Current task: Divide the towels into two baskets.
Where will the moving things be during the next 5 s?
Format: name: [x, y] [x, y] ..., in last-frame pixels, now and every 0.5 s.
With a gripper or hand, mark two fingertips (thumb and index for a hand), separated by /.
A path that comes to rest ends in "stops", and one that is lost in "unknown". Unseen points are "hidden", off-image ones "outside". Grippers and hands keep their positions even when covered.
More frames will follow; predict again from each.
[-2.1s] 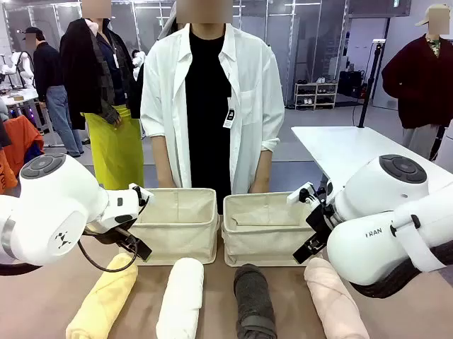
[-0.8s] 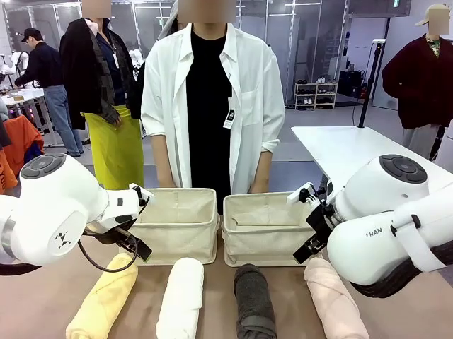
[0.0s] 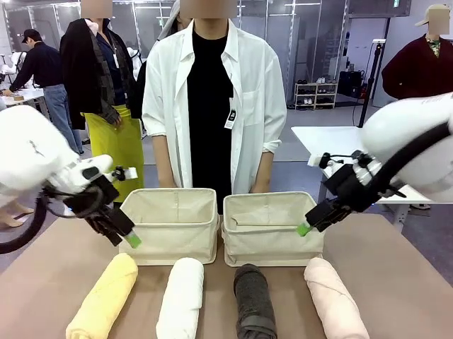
hand on the left: [177, 201]/[172, 212] [177, 201]/[172, 212] [177, 201]/[172, 212] [179, 201]/[174, 212] [182, 200]/[177, 211] [195, 197]/[189, 208] [205, 195]/[200, 207] [204, 195]/[198, 207] [194, 195]/[188, 207] [182, 196]/[177, 208] [178, 197]/[173, 208]
hand on the right: [251, 203]/[255, 215] [251, 203]/[255, 215] [251, 203]/[255, 215] [252, 203]/[256, 215] [253, 200]/[257, 211] [259, 185]/[267, 196] [273, 177]/[283, 193] [273, 178]/[283, 198] [268, 177]/[278, 197] [264, 178]/[275, 197] [260, 177]/[273, 196]
robot's left gripper: [138, 246]/[121, 243] [97, 222]/[96, 240] [12, 208]/[23, 231] outside stops
robot's right gripper: [317, 230]/[300, 233] [336, 223]/[333, 205] [406, 241]/[406, 217] outside outside outside outside outside outside/[448, 211] [399, 224]/[378, 212] [370, 253]/[342, 248]

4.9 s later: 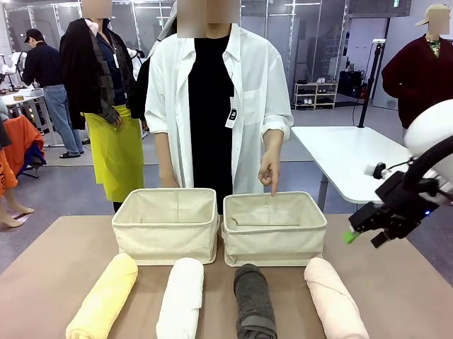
rolled pink towel: [336, 302] [336, 302] [336, 302] [336, 302] [337, 299] [338, 296] [339, 277] [340, 234] [335, 228] [330, 222] [304, 217]
robot's right gripper: [373, 246]/[346, 241] [354, 269]/[324, 266] [347, 281]/[315, 281] [346, 289]/[314, 289] [337, 297]/[315, 297] [334, 295]/[318, 295] [334, 264]/[322, 267] [321, 223]/[317, 233] [311, 221]/[311, 233] [309, 216]/[310, 228] [281, 185]/[283, 195]

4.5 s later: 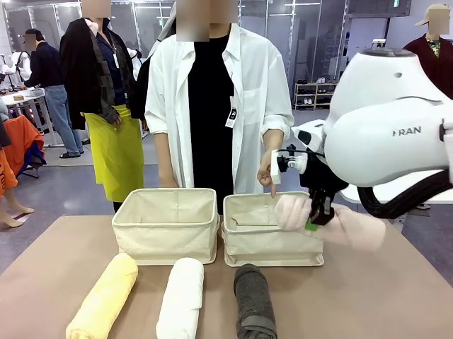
rolled pink towel: [330, 222] [304, 217] [278, 212] [272, 214] [265, 222] stops
hand on the right: [259, 177]/[273, 198] outside outside outside outside outside outside outside [258, 202]/[262, 213] stops
robot's right gripper: [309, 216]/[310, 228] [281, 185]/[283, 195] [260, 198]/[263, 207] [257, 208]/[262, 222] [254, 203]/[261, 223] [254, 202]/[263, 223] [254, 202]/[262, 223] [256, 200]/[264, 221] [271, 189]/[275, 211] [328, 218]/[325, 235] [399, 255]/[398, 255]

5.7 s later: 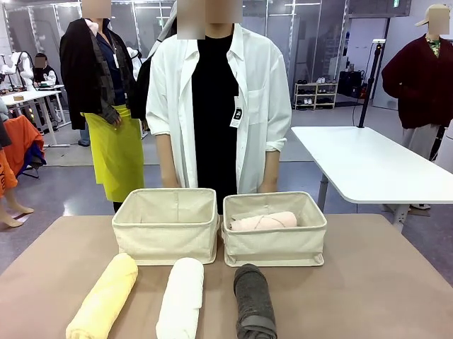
hand on the left: [180, 200]/[175, 211] [184, 197]/[179, 208] [184, 173]/[178, 180] [178, 179]/[171, 193] [175, 177]/[167, 192] [171, 176]/[161, 191] [165, 177]/[155, 193] [161, 178]/[151, 194] [161, 178]/[150, 195] [163, 177]/[153, 194] [165, 176]/[155, 194]
hand on the right: [259, 202]/[263, 213] [261, 201]/[265, 213] [283, 202]/[287, 214] [287, 200]/[291, 212] [284, 200]/[287, 212] [274, 201]/[277, 213] [261, 201]/[264, 213] stops
robot's left gripper: outside outside outside outside outside [30, 220]/[24, 228] [65, 250]/[48, 250] [92, 269]/[72, 269] [109, 278]/[87, 278] [117, 288]/[94, 288] [121, 301]/[102, 300]

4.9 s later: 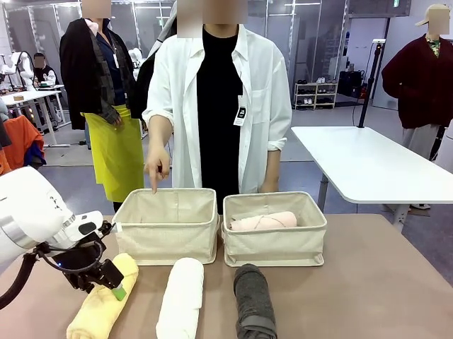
rolled yellow towel: [104, 299] [105, 297] [105, 285] [82, 261] [80, 244] [97, 229] [128, 204] [147, 197] [157, 202] [166, 207] [174, 222]
hand on the left: [164, 177]/[154, 194] [166, 176]/[156, 194] [166, 176]/[155, 194] [165, 175]/[155, 193] [164, 175]/[153, 192] [163, 174]/[152, 192] [166, 175]/[156, 192] [170, 181]/[161, 196] [173, 189]/[166, 202] [176, 197]/[171, 209] [177, 199]/[172, 210]
robot's left gripper: [121, 299]/[100, 299] [118, 301]/[108, 300] [118, 286]/[107, 285] [100, 253]/[94, 247] [93, 246]/[100, 232] [99, 244]/[107, 229] [125, 208]/[132, 195] [164, 198]/[171, 188] [172, 205]/[179, 196] [164, 210]/[180, 193] [160, 210]/[174, 192]

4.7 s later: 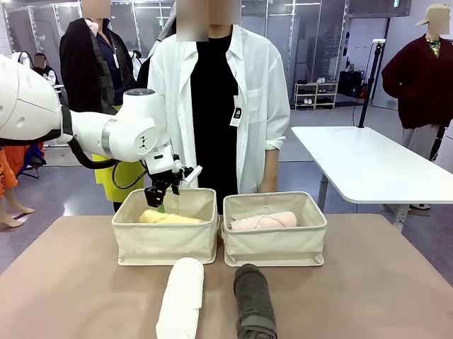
hand on the left: [177, 198]/[172, 210] [177, 199]/[172, 210] [177, 199]/[172, 210] [177, 199]/[172, 211] [178, 200]/[173, 211] [178, 200]/[173, 211] [181, 200]/[177, 211] [194, 199]/[189, 210] [206, 198]/[201, 209] stops
hand on the right: [258, 201]/[262, 213] [257, 201]/[261, 213] [257, 201]/[260, 213] [256, 201]/[260, 213] [256, 201]/[260, 213] [256, 201]/[260, 213] [259, 198]/[263, 210] [267, 184]/[273, 196] [275, 169]/[282, 182] [277, 170]/[285, 186] [277, 174]/[286, 194]
robot's left gripper: [163, 210]/[177, 194] [162, 210]/[176, 192] [164, 211]/[178, 193] [167, 210]/[179, 191] [126, 199]/[136, 187] [48, 226]/[64, 226] outside outside stops
robot's right gripper: outside outside outside outside outside outside outside outside outside outside [450, 282]/outside

